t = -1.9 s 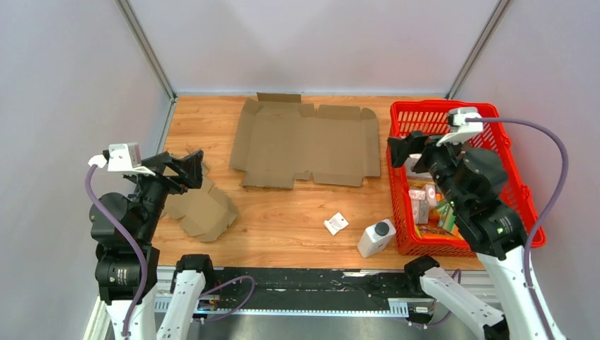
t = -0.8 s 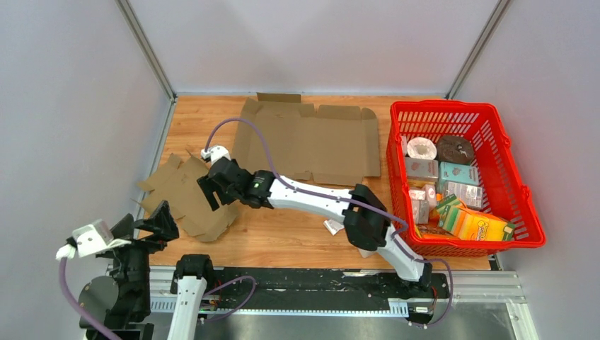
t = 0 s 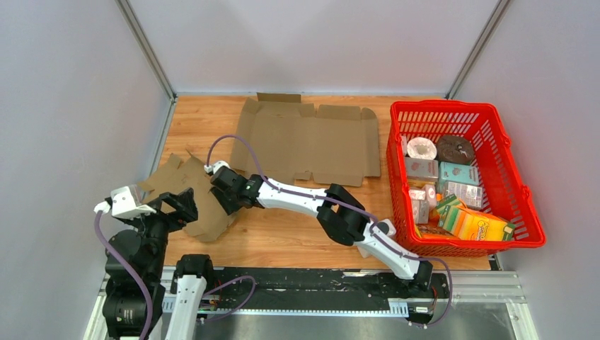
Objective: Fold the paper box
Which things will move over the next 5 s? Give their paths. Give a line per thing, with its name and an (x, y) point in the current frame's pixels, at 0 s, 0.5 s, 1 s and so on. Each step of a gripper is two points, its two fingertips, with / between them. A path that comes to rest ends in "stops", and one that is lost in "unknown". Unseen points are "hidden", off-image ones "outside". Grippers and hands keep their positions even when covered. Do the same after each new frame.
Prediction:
small brown cardboard box blank: (190, 197) (205, 204) (219, 210) (223, 212) (223, 212) (223, 210) (224, 202) (234, 210) (243, 220) (250, 225) (263, 222)
robot's left gripper: (162, 196)/(190, 187) (178, 197)/(202, 183) (191, 204)/(210, 186) (215, 191)/(229, 174) (221, 173)/(227, 164) (223, 169)/(224, 169) (219, 161)/(219, 161) (229, 166)/(229, 166) (232, 176)/(232, 176) (237, 175)/(237, 175) (239, 176)/(242, 171)
robot's right gripper: (228, 207)/(236, 201) (245, 203)/(245, 203) (260, 222)/(272, 207) (277, 196)/(293, 181) (277, 200)/(292, 185) (277, 200)/(292, 186) (276, 199)/(292, 185) (265, 182)/(281, 169) (241, 192)/(255, 175) (242, 186)/(251, 174) (253, 179)/(253, 179)

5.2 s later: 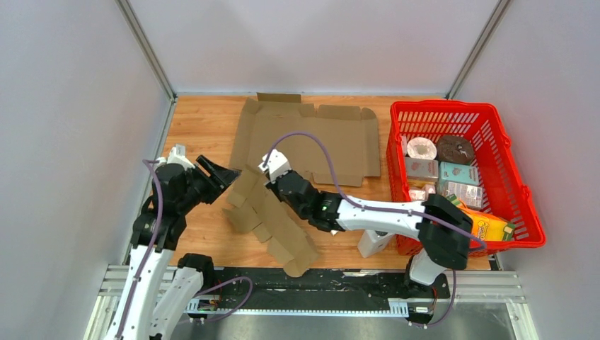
small brown cardboard box blank: (270, 221) (290, 215) (293, 213) (293, 213) (293, 214) (294, 214) (295, 215) (297, 220) (290, 221) (282, 221) (281, 223)
robot's left gripper: (230, 182)/(239, 172) (234, 200)/(244, 192) (247, 193)/(254, 189) (248, 202)/(258, 196) (256, 194)/(257, 193) (257, 200)/(259, 197) (259, 194)/(261, 192) (255, 196)/(255, 196) (245, 187)/(245, 187) (245, 187)/(245, 187) (250, 186)/(250, 186)
robot's right gripper: (274, 175)/(274, 175) (298, 169)/(298, 169) (299, 170)/(299, 170) (299, 171)/(299, 171) (298, 172)/(298, 172) (298, 172)/(298, 172) (297, 173)/(297, 173) (290, 176)/(299, 171) (279, 164)/(294, 152) (270, 178)/(274, 164) (266, 187)/(267, 173)

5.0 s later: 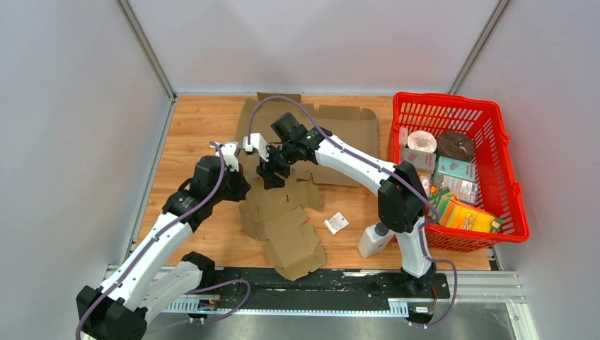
small brown cardboard box blank: (282, 223) (271, 227) (270, 223) (274, 232) (268, 225) (268, 223) stops
robot's left gripper: (250, 186)/(250, 186) (250, 185)/(250, 185) (236, 184)/(247, 184) (246, 188)/(250, 188) (263, 184)/(263, 184) (275, 182)/(275, 182) (255, 196)/(258, 195) (248, 198)/(248, 198) (253, 202)/(253, 202) (266, 199)/(266, 199) (272, 208)/(272, 207)
robot's right gripper: (266, 187)/(267, 172) (270, 187)/(270, 185) (277, 183)/(277, 183) (282, 191)/(282, 191) (278, 188)/(278, 188) (285, 190)/(285, 190) stops

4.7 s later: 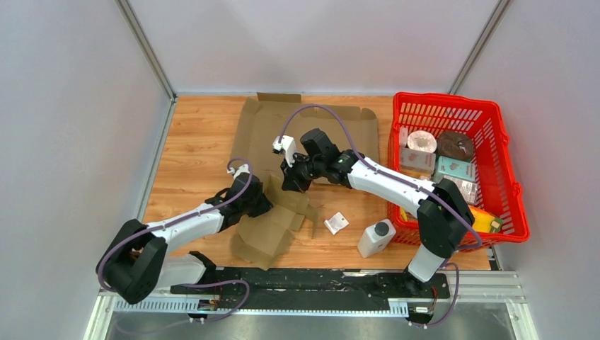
small brown cardboard box blank: (273, 220) (273, 224) (273, 228) (273, 227) (273, 228) (271, 229) (269, 229) (268, 226) (269, 225) (279, 222) (289, 219)
robot's left gripper: (271, 205)/(271, 205) (263, 201)/(269, 198) (256, 179)/(265, 178) (260, 182)/(266, 183) (263, 185)/(263, 185) (259, 188)/(259, 188) (251, 188)/(251, 188) (248, 189)/(248, 189) (247, 191)/(247, 191) (245, 195)/(252, 194) (228, 213)/(237, 210)
robot's right gripper: (283, 188)/(283, 188) (285, 188)/(285, 188) (283, 191)/(283, 191) (281, 190)/(281, 190) (281, 191)/(282, 189) (280, 184)/(299, 176) (270, 180)/(285, 193) (266, 182)/(275, 195) (267, 181)/(272, 188) (270, 185)/(270, 185) (279, 183)/(279, 183)

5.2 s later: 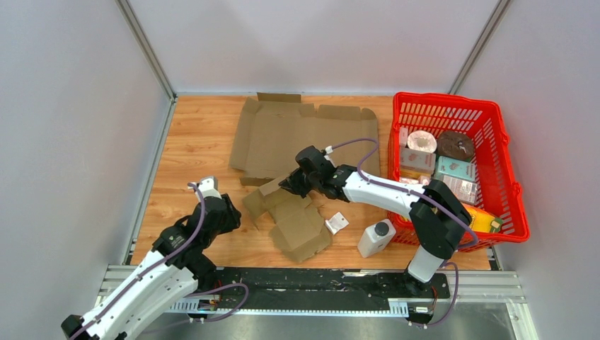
robot's left gripper: (230, 216)/(240, 213) (250, 210)/(259, 209) (252, 210)/(261, 209) (256, 214)/(265, 214) (263, 218)/(271, 219) (263, 218)/(271, 219) (256, 214)/(265, 214) (258, 215)/(267, 215) (264, 215)/(273, 216) (265, 208)/(275, 208) (266, 201)/(268, 201)

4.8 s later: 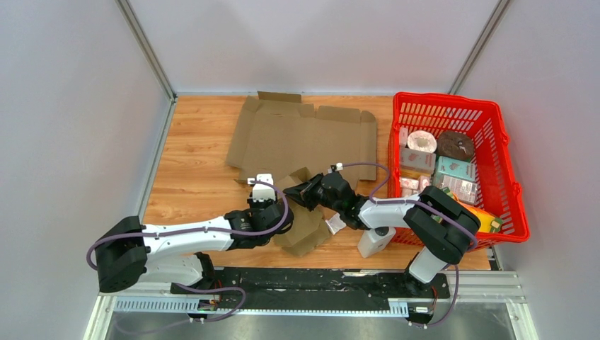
small brown cardboard box blank: (296, 213) (293, 215) (289, 217) stops
robot's left gripper: (266, 204)/(273, 204) (260, 201)/(268, 200) (265, 199)/(265, 199) (261, 202)/(261, 202) stops
robot's right gripper: (285, 190)/(285, 190) (285, 191)/(285, 191) (286, 192)/(289, 198) (295, 187)/(315, 183) (285, 190)/(297, 188) (286, 189)/(288, 190) (288, 186)/(295, 187) (303, 196)/(303, 196) (310, 198)/(310, 198) (311, 195)/(311, 195) (301, 197)/(301, 197)

